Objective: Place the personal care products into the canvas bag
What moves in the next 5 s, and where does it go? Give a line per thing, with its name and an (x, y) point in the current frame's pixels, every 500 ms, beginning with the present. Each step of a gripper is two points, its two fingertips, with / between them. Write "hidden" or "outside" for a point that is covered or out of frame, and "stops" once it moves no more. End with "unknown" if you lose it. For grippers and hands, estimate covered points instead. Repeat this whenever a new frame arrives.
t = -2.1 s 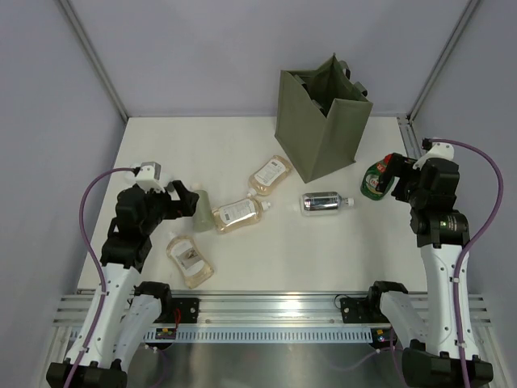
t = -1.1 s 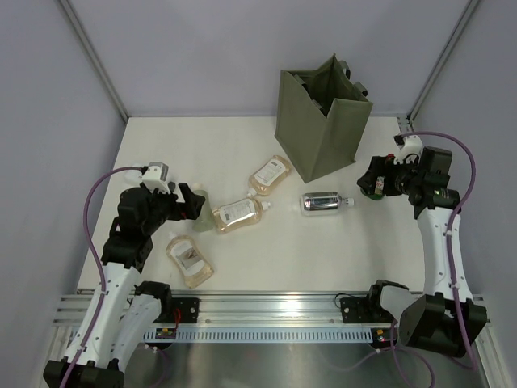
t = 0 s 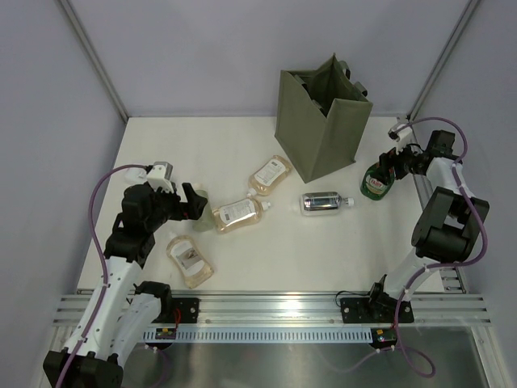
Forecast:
green dish soap bottle: (378, 178) (378, 180) (353, 121) (333, 61) (329, 108) (334, 121) hidden (330, 141) stops
amber soap bottle: (270, 175) (270, 175) (270, 175) (270, 175) (270, 175) (270, 175) (270, 175) (268, 176) (267, 171) (292, 120) (341, 88)
olive canvas bag: (322, 120) (322, 120) (322, 120) (322, 120) (326, 123) (334, 129) stops
robot's left gripper: (181, 197)/(206, 199) (181, 197)/(206, 199) (185, 196)/(209, 199) (189, 194)/(212, 199) (194, 196)/(216, 200) (230, 182)/(254, 191) (254, 168)/(276, 179) (260, 173)/(277, 182) (254, 176)/(272, 180) (286, 113)/(301, 108) (336, 87)/(352, 83)
robot's right gripper: (370, 175)/(385, 163) (371, 174)/(380, 169) (353, 114)/(362, 111) (333, 38)/(344, 39) (324, 109)/(335, 107) (326, 91)/(346, 83) (358, 124)/(379, 111) (344, 188)/(359, 178) (353, 184)/(368, 174) (360, 182)/(375, 173) (370, 182)/(385, 177)

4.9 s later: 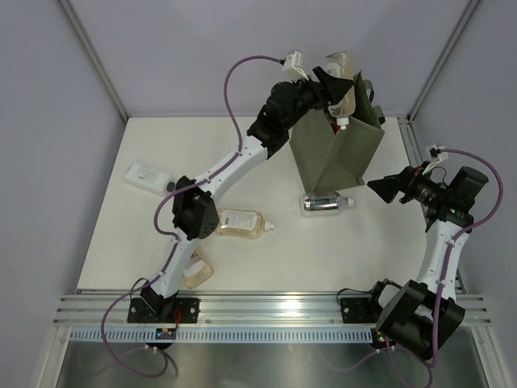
amber soap bottle: (341, 87) (341, 89) (324, 79) (316, 75) (311, 74) (309, 81) (310, 84) (322, 101) hidden hidden hidden
robot's left gripper: (332, 83)/(348, 79) (331, 86)/(348, 80) (315, 78)/(330, 69) (304, 69)/(318, 58) (298, 72)/(315, 63) (298, 78)/(317, 73) (299, 80)/(318, 77) (302, 86)/(326, 84) (305, 66)/(329, 66) (247, 108)/(273, 113) (213, 186)/(239, 194)
robot's right gripper: (369, 182)/(384, 177) (371, 182)/(385, 177) (371, 182)/(385, 177) (371, 182)/(385, 178) (371, 182)/(385, 178) (371, 183)/(385, 178) (371, 183)/(385, 178) (370, 184)/(384, 180) (368, 188)/(382, 182) (348, 206)/(360, 186) (336, 210)/(345, 185)

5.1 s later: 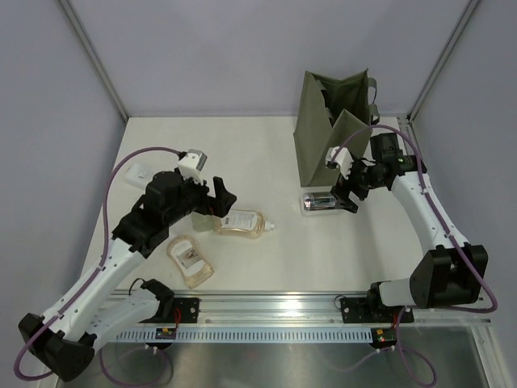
shiny silver bottle: (325, 202) (325, 202) (322, 203) (318, 205) (315, 177) (330, 105) (341, 83) (337, 85) (337, 85) (345, 101) hidden
robot's left gripper: (210, 189)/(235, 197) (208, 205)/(233, 213) (207, 212)/(231, 218) (209, 217)/(232, 220) (218, 222)/(239, 225) (218, 223)/(239, 224) (220, 222)/(240, 222) (221, 222)/(241, 221) (220, 221)/(241, 221) (221, 225)/(241, 224) (217, 230)/(239, 227)
robot's right gripper: (336, 207)/(344, 182) (321, 207)/(328, 183) (322, 217)/(327, 195) (318, 224)/(323, 205) (301, 209)/(309, 193) (328, 93)/(348, 84) (329, 97)/(349, 87) (328, 90)/(345, 75) (325, 97)/(342, 85) (336, 114)/(350, 104) (334, 115)/(348, 102)

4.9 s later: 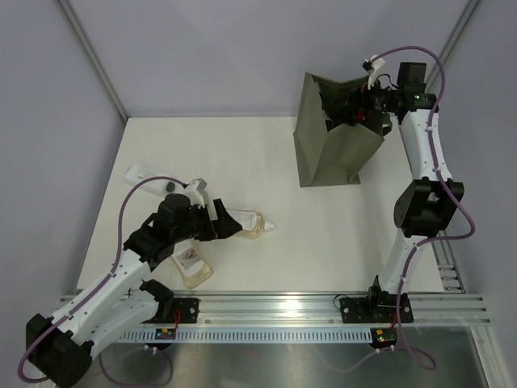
amber soap bottle: (241, 222) (241, 222) (241, 222) (241, 221) (240, 213) (240, 209) (248, 207) (274, 208) (265, 216) (249, 201) (251, 197)
robot's left gripper: (220, 229)/(241, 226) (216, 236)/(239, 224) (239, 227)/(256, 205) (235, 231)/(249, 209) (233, 219)/(251, 201) (224, 213)/(246, 203) (243, 209)/(262, 204) (275, 205)/(287, 200) (265, 213)/(276, 206) (245, 200)/(256, 188) (246, 199)/(256, 186)
robot's right gripper: (334, 117)/(349, 104) (335, 148)/(349, 131) (333, 195)/(351, 181) (332, 200)/(349, 183) (333, 200)/(350, 183) (333, 201)/(349, 183) (333, 202)/(347, 185) (302, 204)/(318, 194) (284, 184)/(302, 182) (259, 205)/(279, 196) (246, 210)/(266, 202)

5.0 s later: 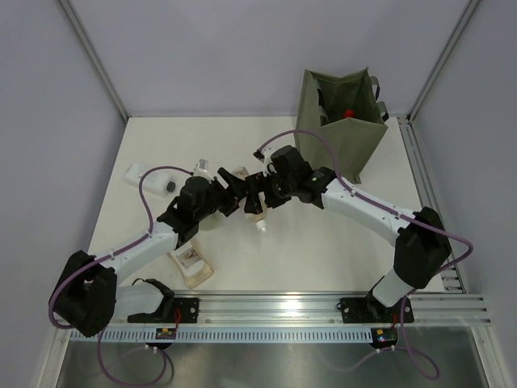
amber soap bottle: (251, 197) (256, 192) (274, 180) (286, 149) (321, 114) hidden (338, 124) hidden hidden hidden hidden
pale green bottle: (205, 208) (205, 208) (205, 208) (205, 208) (205, 208) (205, 208) (206, 208) (212, 208) (239, 204) (264, 195) (270, 188)
robot's left gripper: (246, 198)/(256, 186) (254, 195)/(260, 180) (260, 188)/(266, 172) (230, 164)/(245, 158) (193, 192)/(217, 188) (191, 206)/(217, 198) (195, 206)/(222, 200) (199, 215)/(217, 212) (247, 206)/(258, 204) (267, 206)/(274, 205) (267, 201)/(276, 202)
robot's right gripper: (246, 210)/(265, 201) (251, 206)/(263, 199) (273, 193)/(280, 189) (288, 159)/(295, 155) (335, 82)/(347, 78) (339, 124)/(351, 115) (351, 112)/(376, 96) (328, 184)/(341, 164) (284, 194)/(296, 187) (251, 190)/(268, 191) (250, 190)/(263, 189)

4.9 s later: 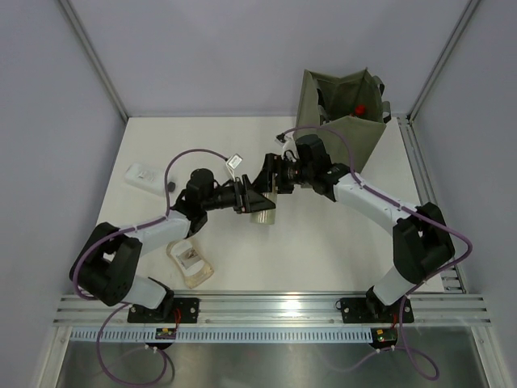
pale green bottle: (266, 194) (287, 165) (369, 77) hidden hidden hidden hidden hidden hidden hidden hidden
amber bottle with picture label: (189, 260) (189, 260) (189, 260) (189, 260) (189, 260) (194, 256) (229, 217) (258, 207) (264, 197) (269, 187) (273, 185)
robot's left gripper: (268, 205)/(275, 204) (251, 195)/(264, 203) (191, 209)/(216, 205) (165, 243)/(189, 223) (173, 261)/(196, 242) (185, 265)/(208, 251) (228, 219)/(245, 214) (259, 208)/(271, 211) (266, 204)/(277, 208) (271, 188)/(282, 193) (274, 187)/(285, 192)
robot's right gripper: (249, 190)/(263, 192) (272, 161)/(284, 156) (360, 58)/(382, 60) (346, 114)/(366, 110) (348, 92)/(375, 78) (326, 160)/(339, 139) (294, 192)/(302, 176) (265, 172)/(285, 173) (250, 181)/(271, 181) (274, 139)/(297, 134) (262, 166)/(280, 162)

